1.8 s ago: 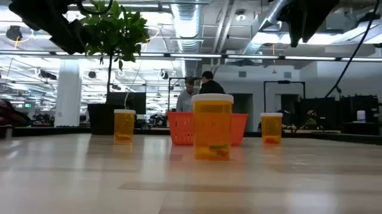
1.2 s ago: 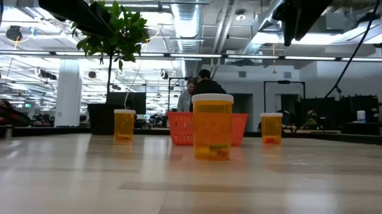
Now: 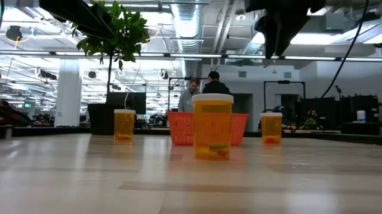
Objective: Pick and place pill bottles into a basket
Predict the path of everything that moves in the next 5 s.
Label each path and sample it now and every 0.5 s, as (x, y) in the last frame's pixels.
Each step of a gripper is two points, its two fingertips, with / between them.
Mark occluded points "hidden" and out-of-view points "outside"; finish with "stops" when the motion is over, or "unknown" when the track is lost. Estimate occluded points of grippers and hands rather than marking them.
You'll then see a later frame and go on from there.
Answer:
robot's left gripper: (114, 39)/(103, 31) (114, 39)/(103, 31) (114, 39)/(103, 31) (113, 39)/(103, 31) (113, 39)/(103, 30) (113, 39)/(102, 30) (111, 41)/(101, 33) (106, 46)/(95, 38) (99, 50)/(86, 41) (94, 49)/(78, 39) (91, 48)/(75, 38)
robot's right gripper: (277, 56)/(268, 59) (271, 68)/(261, 71) (279, 96)/(267, 97) (276, 104)/(265, 103) (277, 120)/(265, 116) (276, 122)/(264, 118) (284, 112)/(277, 110) (255, 101)/(275, 106) (259, 122)/(282, 124) (260, 128)/(284, 129) (259, 134)/(282, 134)

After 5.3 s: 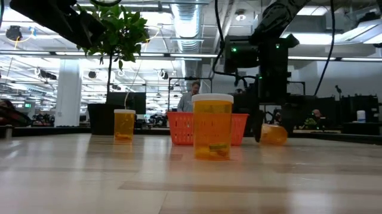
amber pill bottle with white cap: (272, 134) (270, 134) (272, 134) (275, 134) (279, 133) (272, 116) (257, 78) (242, 24) (223, 0) hidden hidden
robot's left gripper: (90, 49)/(73, 39) (90, 49)/(73, 39) (90, 49)/(73, 39) (90, 49)/(73, 39) (91, 49)/(75, 40) (94, 48)/(78, 39) (100, 44)/(85, 34) (124, 30)/(115, 20) outside outside outside
robot's right gripper: (259, 141)/(282, 141) (261, 141)/(283, 140) (265, 141)/(279, 140) (266, 142)/(281, 140) (274, 140)/(288, 138) (271, 126)/(282, 123) (254, 84)/(264, 84) (236, 27)/(243, 35) outside/(213, 4) outside outside

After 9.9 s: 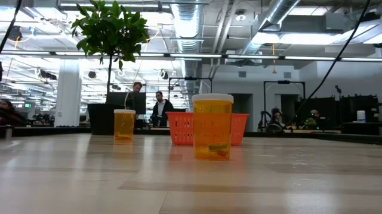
amber pill bottle with white cap: hidden hidden hidden hidden hidden hidden hidden (198, 33) (189, 43) (179, 59) (182, 79)
robot's left gripper: outside outside outside outside outside outside (214, 15)/(215, 8) (213, 28)/(213, 19) (194, 36)/(193, 24) (186, 53)/(187, 46) (193, 70)/(194, 64)
robot's right gripper: outside outside outside outside (260, 42)/(257, 44) (273, 55)/(271, 57) (276, 61)/(274, 63) (282, 62)/(279, 64) (278, 63)/(276, 65) (269, 63)/(269, 65) (268, 76)/(269, 77)

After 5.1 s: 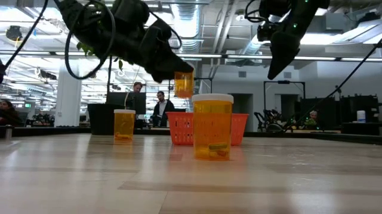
amber pill bottle with white cap: (184, 83) (187, 95) (187, 100) (186, 104) (186, 109) (184, 115) (184, 116) (184, 123) stops
robot's left gripper: (193, 77)/(194, 71) (195, 89)/(196, 84) (189, 94)/(191, 90) (190, 93)/(191, 90) (196, 102)/(198, 98) (193, 108)/(195, 104) (193, 108)/(194, 105) (192, 109)/(194, 106) (194, 106)/(196, 103) (186, 86)/(189, 84) (170, 20)/(172, 6)
robot's right gripper: (269, 79)/(270, 80) (268, 79)/(269, 80) (269, 79)/(269, 80) (269, 79)/(269, 80) (269, 80)/(269, 80) (269, 80)/(269, 80) (269, 80)/(269, 80) (269, 80)/(269, 80) (269, 80)/(269, 80) (268, 78)/(269, 80) (256, 70)/(254, 71)

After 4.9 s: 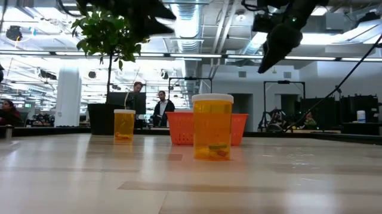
robot's left gripper: (174, 30)/(177, 18) (157, 15)/(161, 1) (158, 9)/outside (156, 15)/outside (156, 16)/(160, 2) stops
robot's right gripper: (261, 73)/(259, 74) (245, 64)/(247, 63) (238, 57)/(244, 60) (237, 77)/(236, 78) (233, 96)/(230, 97) (234, 108)/(231, 107) (233, 109)/(228, 108) (235, 114)/(229, 112) (232, 116)/(226, 114) (233, 124)/(226, 122) (232, 124)/(227, 122)

